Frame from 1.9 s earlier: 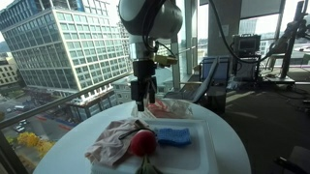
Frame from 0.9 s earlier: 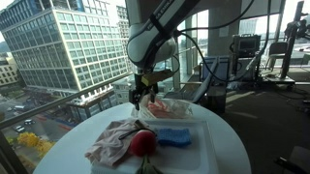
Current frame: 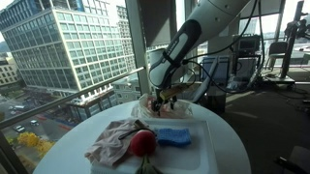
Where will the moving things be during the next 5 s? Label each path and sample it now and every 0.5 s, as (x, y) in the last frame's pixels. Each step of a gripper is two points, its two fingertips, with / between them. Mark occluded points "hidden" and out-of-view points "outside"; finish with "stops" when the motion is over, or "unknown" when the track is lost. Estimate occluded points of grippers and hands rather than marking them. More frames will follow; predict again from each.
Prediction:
small red ball: hidden hidden hidden hidden (162, 108) (158, 105) (158, 116) (160, 115) (160, 111) (158, 117) (156, 128)
white plastic tray: (155, 149) (155, 149) (155, 149) (155, 149) (155, 149) (155, 149) (155, 154) (155, 159) stops
gripper: (172, 109)/(160, 116) (174, 118)/(162, 124) (172, 123)/(164, 127) (169, 119)/(163, 122) (166, 107)/(160, 109) (160, 105)/(153, 107) (159, 118)/(152, 122) (164, 112)/(157, 117) (162, 109)/(154, 113) (158, 116)/(149, 120) (161, 126)/(149, 131)

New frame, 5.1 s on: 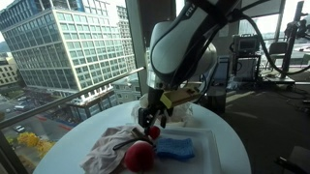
gripper: (162, 127)/(148, 134) (169, 119)/(152, 126) (175, 108)/(160, 111) (176, 115)/(162, 118) (181, 118)/(166, 120) (183, 119)/(168, 120) (184, 122)/(170, 123) (181, 121)/(172, 121) (172, 112)/(163, 113) (164, 104)/(154, 106) (158, 97)/(147, 100)

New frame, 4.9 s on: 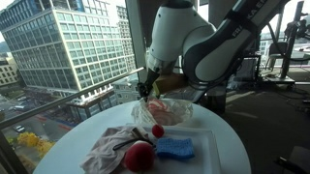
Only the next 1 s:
gripper: (156, 97)/(145, 101) (170, 100)/(156, 106) (177, 99)/(162, 106)

